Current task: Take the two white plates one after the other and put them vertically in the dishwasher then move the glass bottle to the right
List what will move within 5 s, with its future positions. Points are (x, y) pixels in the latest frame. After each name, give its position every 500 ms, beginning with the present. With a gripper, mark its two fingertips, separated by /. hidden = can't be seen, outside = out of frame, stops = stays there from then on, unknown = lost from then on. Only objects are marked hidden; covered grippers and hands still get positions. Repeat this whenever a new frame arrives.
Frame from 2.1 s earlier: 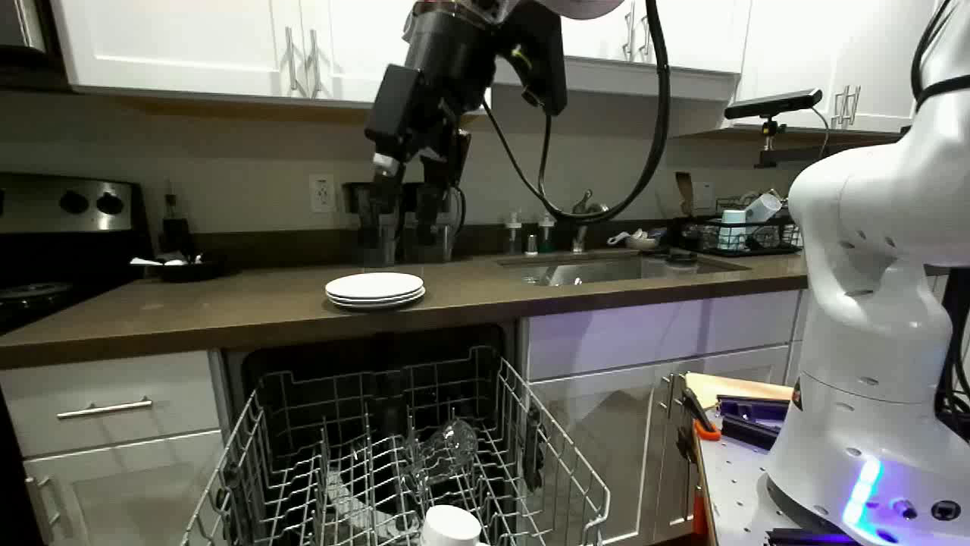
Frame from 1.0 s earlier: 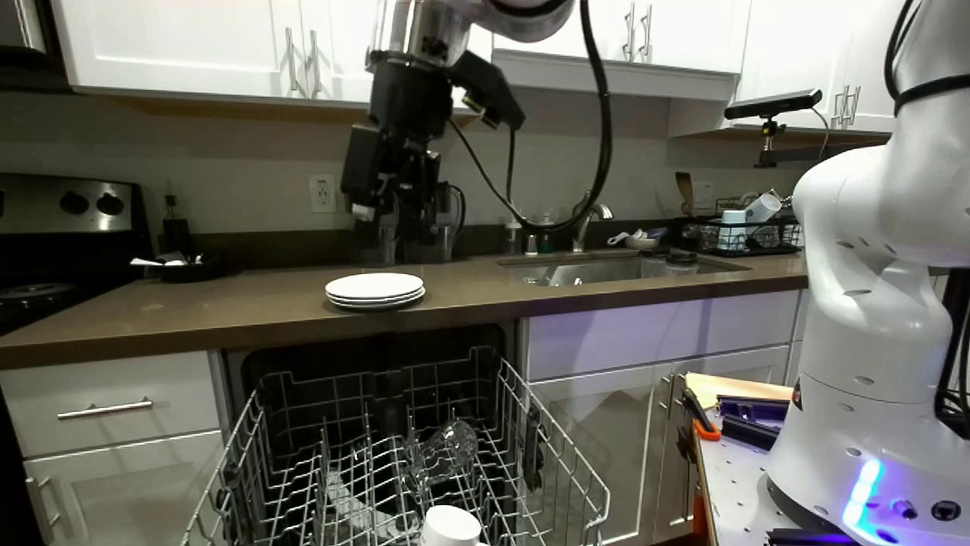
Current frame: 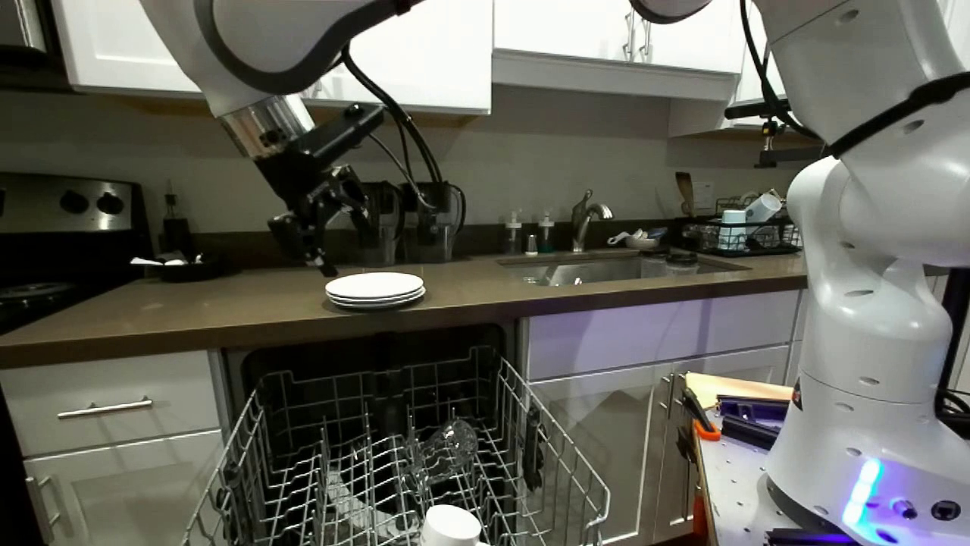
gripper: (367, 236)/(334, 273) (366, 248)/(335, 283) (363, 251)/(331, 286) (364, 249)/(334, 281) (373, 260)/(349, 294) (372, 272)/(352, 303) (348, 274)/(331, 300) (355, 274)/(345, 289) (359, 274)/(347, 294) (355, 284)/(348, 297) (356, 292)/(351, 301)

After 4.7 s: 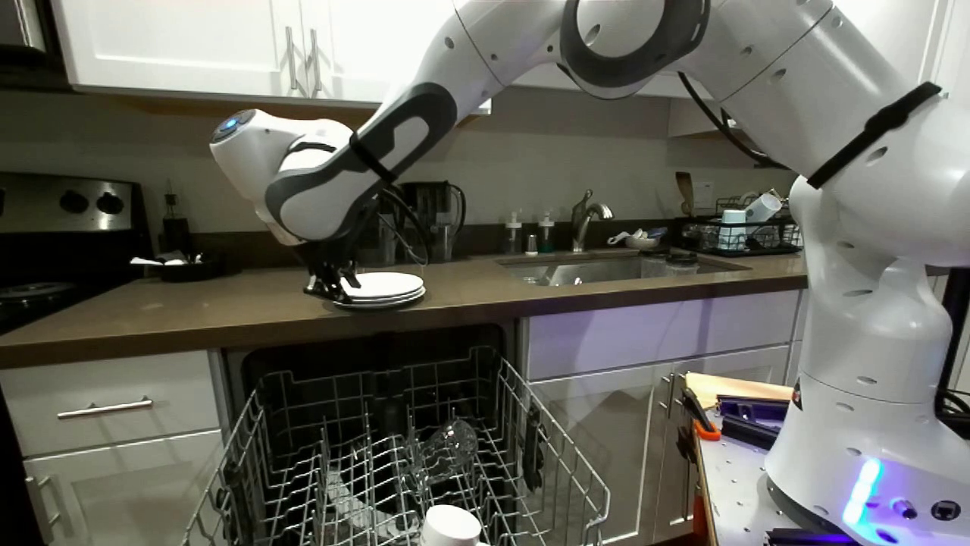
gripper: (356, 287)/(348, 301) (356, 293)/(351, 301) (356, 296)/(353, 301) (355, 295)/(352, 300) (353, 292)/(351, 296) (351, 291)/(350, 292) (347, 291)/(346, 293) (342, 292)/(341, 293) stops

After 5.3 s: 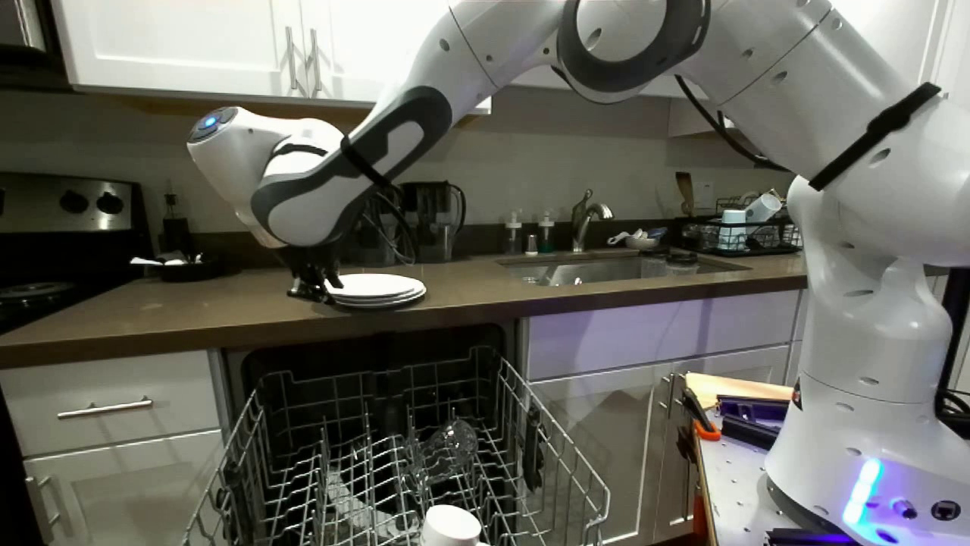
white plate: (368, 285) (368, 285) (368, 285) (368, 285) (370, 284) (369, 281) (374, 279) (377, 277) (382, 279) (379, 313) (371, 368)
gripper: (339, 288)/(332, 302) (340, 281)/(332, 299) (341, 279)/(334, 297) (342, 284)/(336, 301) (340, 287)/(337, 296) (339, 282)/(338, 285) (340, 281)/(339, 283) (342, 274)/(341, 276) (347, 272)/(346, 275) (343, 300)/(342, 303) (329, 358)/(328, 361)

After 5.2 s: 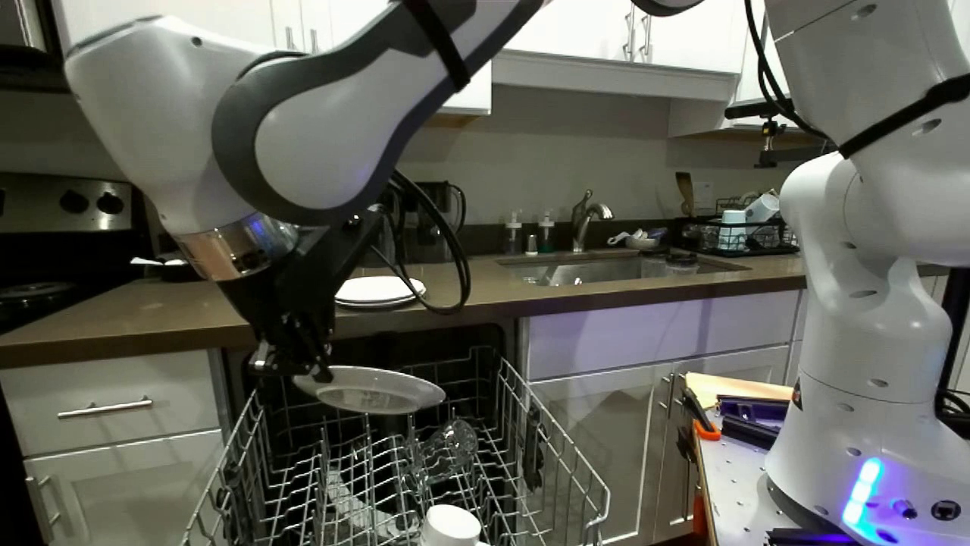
white plate: (368, 390) (360, 431) (355, 450) (345, 472) (336, 493) (327, 515) (320, 530) (316, 544) (318, 544) (326, 544) (330, 544)
gripper: (327, 372)/(326, 375) (324, 406)/(322, 409) (324, 423)/(323, 425) (319, 432)/(318, 435) (310, 456)/(309, 459) (300, 476)/(299, 478) (290, 489)/(289, 491) (294, 497)/(293, 499) (296, 498)/(295, 501) (303, 501)/(302, 503) (305, 506)/(304, 508)

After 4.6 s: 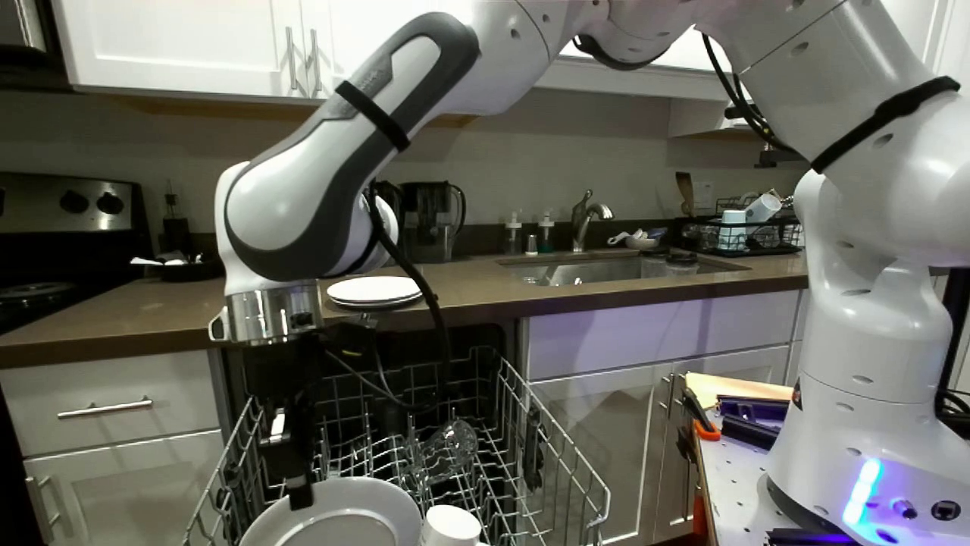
gripper: (304, 502)/(303, 504) (306, 510)/(305, 512) (315, 531)/(314, 533) (311, 512)/(301, 535) (314, 436)/(301, 468) (310, 337)/(299, 368) (321, 273)/(307, 316) (348, 257)/(336, 297) (360, 262)/(348, 298) (354, 269)/(342, 302) (349, 278)/(339, 304)

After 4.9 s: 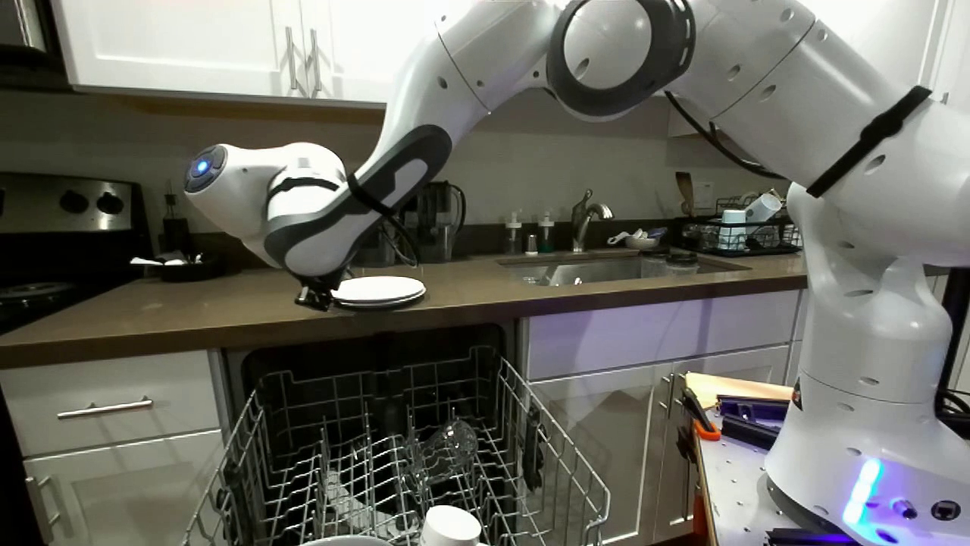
gripper: (350, 277)/(339, 304) (348, 287)/(341, 303) (343, 296)/(342, 301) (344, 292)/(340, 300) (342, 290)/(341, 292) (341, 290)/(340, 292) (334, 291)/(333, 293) stops

